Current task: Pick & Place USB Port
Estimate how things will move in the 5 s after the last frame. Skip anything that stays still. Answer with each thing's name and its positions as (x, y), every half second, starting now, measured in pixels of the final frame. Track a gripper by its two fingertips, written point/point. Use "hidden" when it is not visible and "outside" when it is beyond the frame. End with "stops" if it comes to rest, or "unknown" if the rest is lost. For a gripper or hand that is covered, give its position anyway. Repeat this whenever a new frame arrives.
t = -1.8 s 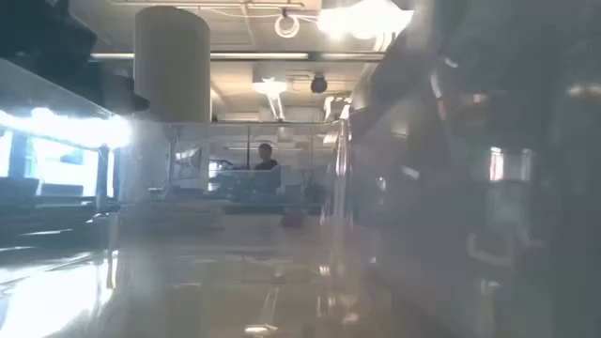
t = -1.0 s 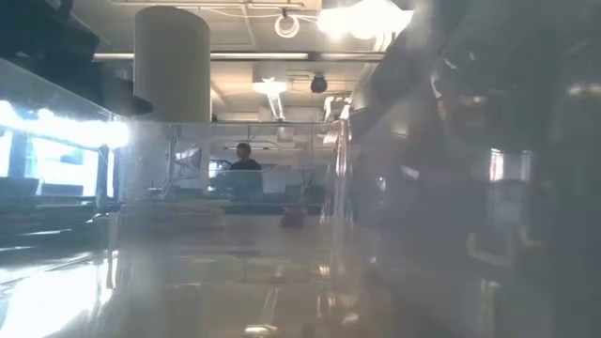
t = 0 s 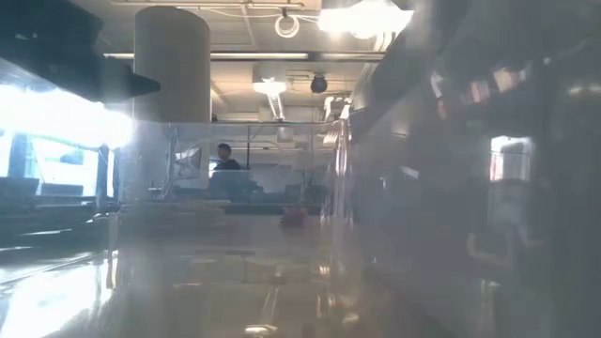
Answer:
black robot gripper: (161, 88)/(158, 84) (160, 88)/(157, 84) (159, 87)/(156, 84) (159, 87)/(156, 84) (158, 91)/(155, 87) (157, 95)/(154, 91) (155, 92)/(152, 88) (156, 69)/(153, 64) outside outside outside

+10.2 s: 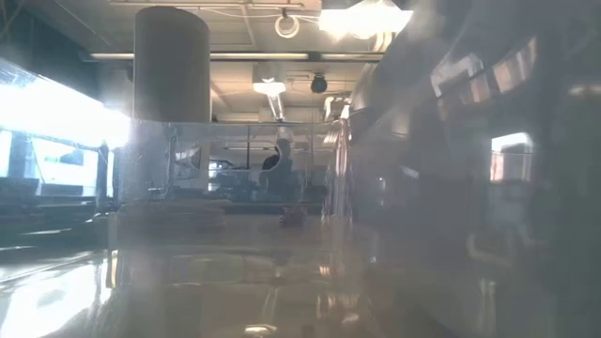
clear plastic bin: (235, 211) (235, 211) (235, 211) (235, 211) (235, 211) (235, 211) (235, 211) (233, 211) (227, 209) (170, 196) (128, 185)
coiled white cable: hidden hidden hidden hidden hidden hidden (250, 6) (191, 35) (142, 70) (91, 99) (101, 114)

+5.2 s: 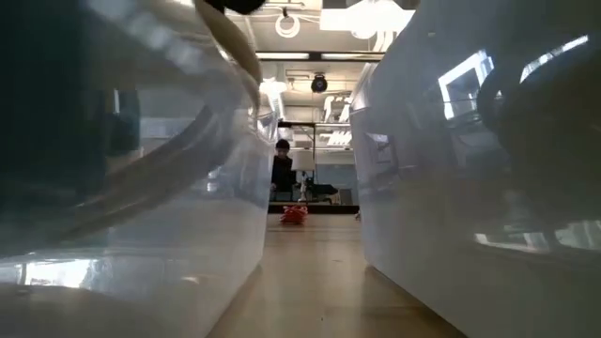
clear plastic bin: (124, 183) (122, 183) (120, 183) (114, 186) (101, 192) stops
coiled white cable: (122, 117) (117, 116) (111, 115) (100, 115) (80, 117) (83, 111) (86, 115) stops
black robot gripper: outside outside outside outside outside outside outside outside outside (267, 80)/(276, 76) (276, 113)/(291, 109)

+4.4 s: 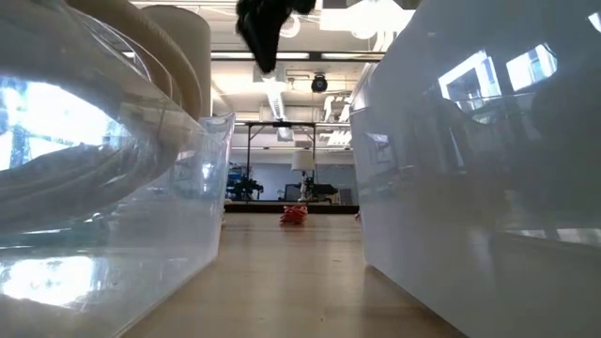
black robot gripper: (265, 73)/(273, 69) (275, 106)/(288, 103) (284, 139)/(303, 136) (294, 172)/(318, 169) (285, 189)/(309, 190) (286, 200)/(311, 198) (285, 218)/(312, 221) (292, 218)/(296, 220) outside outside outside

